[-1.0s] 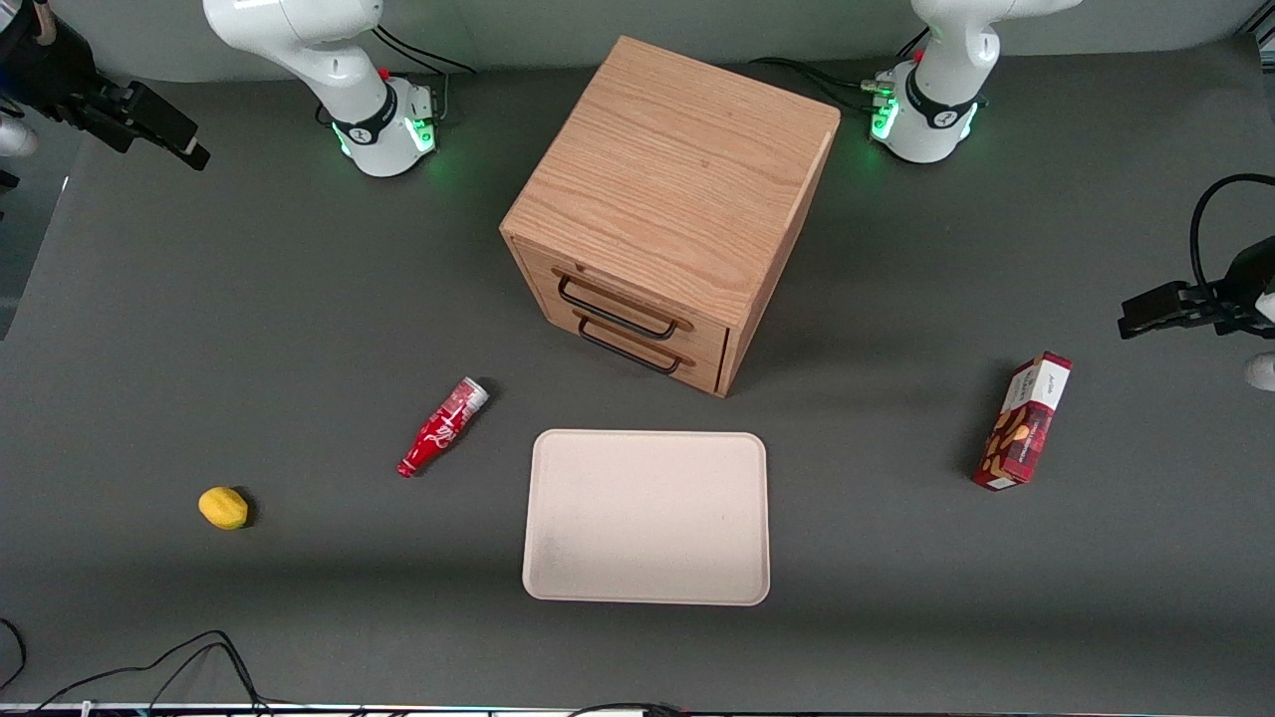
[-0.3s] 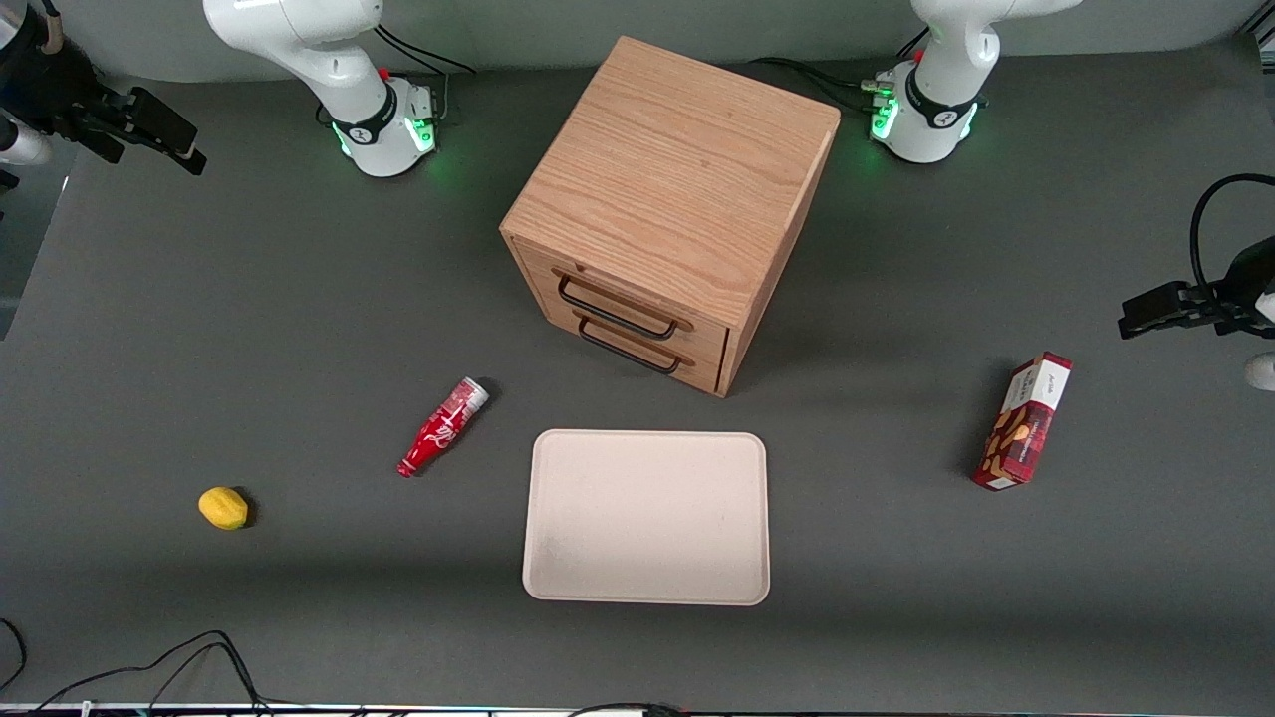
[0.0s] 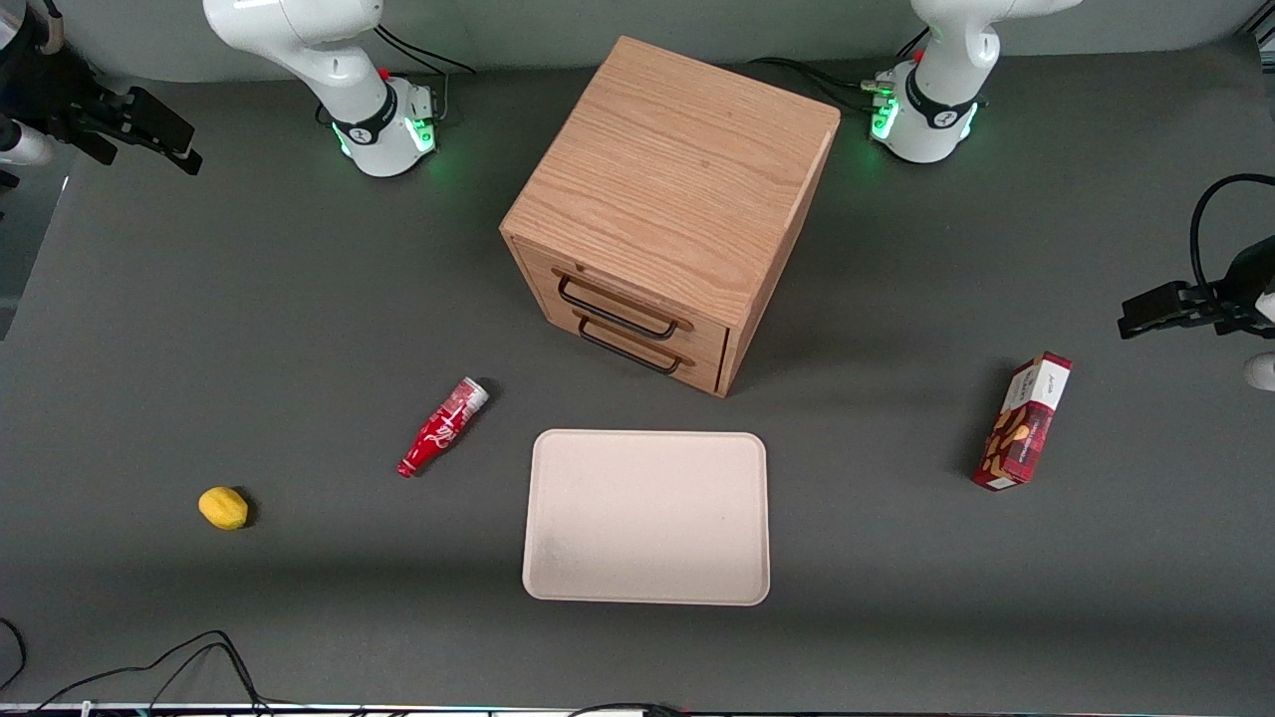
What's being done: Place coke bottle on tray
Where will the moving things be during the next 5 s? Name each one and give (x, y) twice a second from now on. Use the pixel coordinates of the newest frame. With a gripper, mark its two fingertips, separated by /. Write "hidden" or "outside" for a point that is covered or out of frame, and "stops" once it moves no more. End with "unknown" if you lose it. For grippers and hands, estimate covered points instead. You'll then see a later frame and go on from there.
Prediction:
red coke bottle: (444, 424) (444, 424) (444, 424) (445, 425) (446, 426) (445, 427) (441, 429) (436, 431) (510, 485) (547, 508) (563, 512)
gripper: (118, 160)/(196, 169) (174, 208)/(248, 219) (348, 369)/(401, 400) (427, 422)/(468, 454) (436, 412)/(475, 443) (446, 417)/(468, 434) (426, 425)/(452, 441) (367, 414)/(405, 421) (519, 481)/(552, 480) (542, 504)/(571, 505) (532, 505)/(579, 508)

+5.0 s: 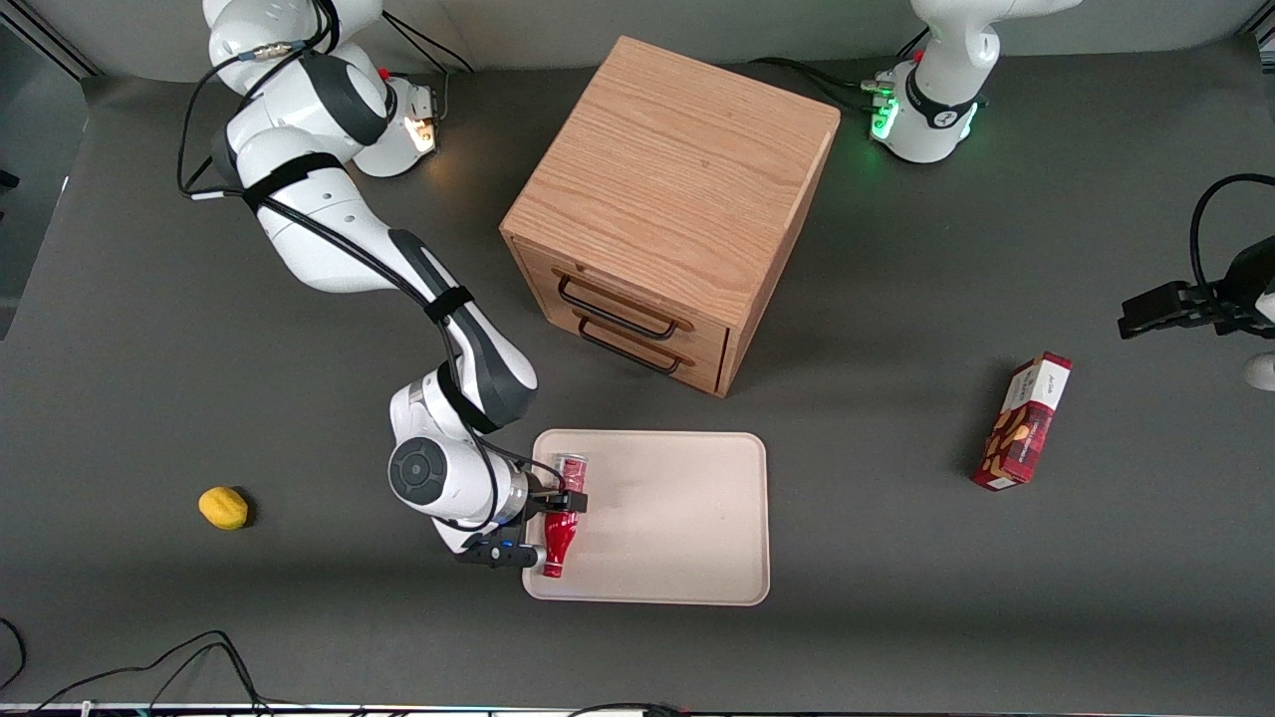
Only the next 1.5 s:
gripper: (532, 505)/(579, 508) (528, 505)/(579, 507) (497, 520)/(554, 521) (271, 415)/(345, 427)

